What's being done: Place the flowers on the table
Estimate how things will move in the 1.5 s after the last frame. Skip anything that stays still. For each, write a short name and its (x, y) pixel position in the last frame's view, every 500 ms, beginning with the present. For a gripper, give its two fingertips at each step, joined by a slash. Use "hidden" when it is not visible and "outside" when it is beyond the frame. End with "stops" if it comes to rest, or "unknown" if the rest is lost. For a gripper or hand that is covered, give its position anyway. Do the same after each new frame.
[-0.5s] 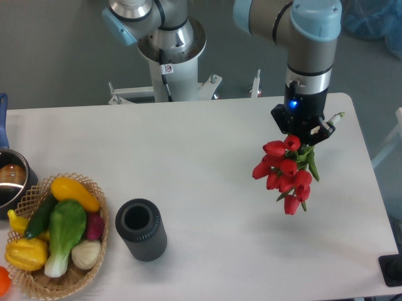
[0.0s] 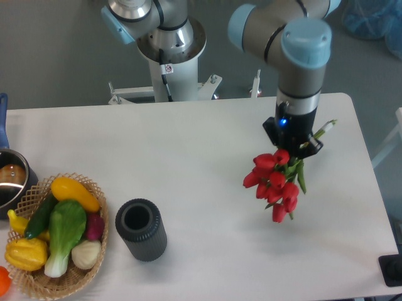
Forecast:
red tulip bouquet: (282, 176) (264, 203) (253, 211) (247, 215)
black robot gripper: (288, 152)/(298, 159) (271, 187)/(280, 193) (259, 188)/(284, 204) (252, 188)/(286, 210)

